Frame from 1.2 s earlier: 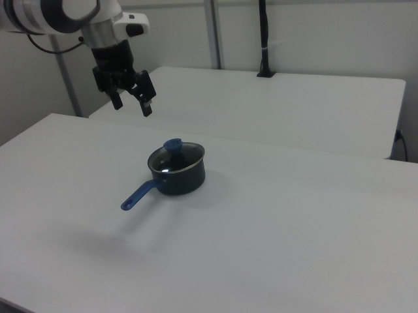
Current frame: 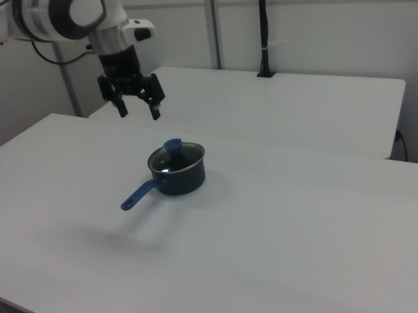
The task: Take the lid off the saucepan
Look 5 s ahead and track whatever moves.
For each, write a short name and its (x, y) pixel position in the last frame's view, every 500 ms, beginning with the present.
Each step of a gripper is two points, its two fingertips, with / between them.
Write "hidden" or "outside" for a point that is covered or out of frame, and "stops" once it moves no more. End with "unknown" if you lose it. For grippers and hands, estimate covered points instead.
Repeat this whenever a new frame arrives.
glass lid with blue knob: (176, 156) (176, 156) (176, 156) (174, 155) (164, 146) (155, 137) (130, 159) (96, 200) (84, 224) (97, 229) (100, 230)
gripper: (156, 118)/(127, 116) (183, 128)/(160, 121) (180, 148)/(165, 137) (180, 153)/(169, 140) (180, 155)/(174, 147) (175, 137)/(167, 129) (108, 145)/(96, 140) (84, 196)/(69, 193) (90, 219)/(75, 216) (103, 221)/(83, 216) (99, 222)/(74, 217)

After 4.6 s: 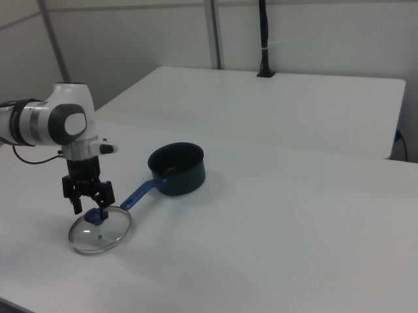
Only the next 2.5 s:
gripper: (105, 220)/(81, 215) (94, 219)/(68, 215) (95, 161)/(69, 158) (142, 124)/(119, 116) (165, 113)/(138, 107) (160, 112)/(133, 107)

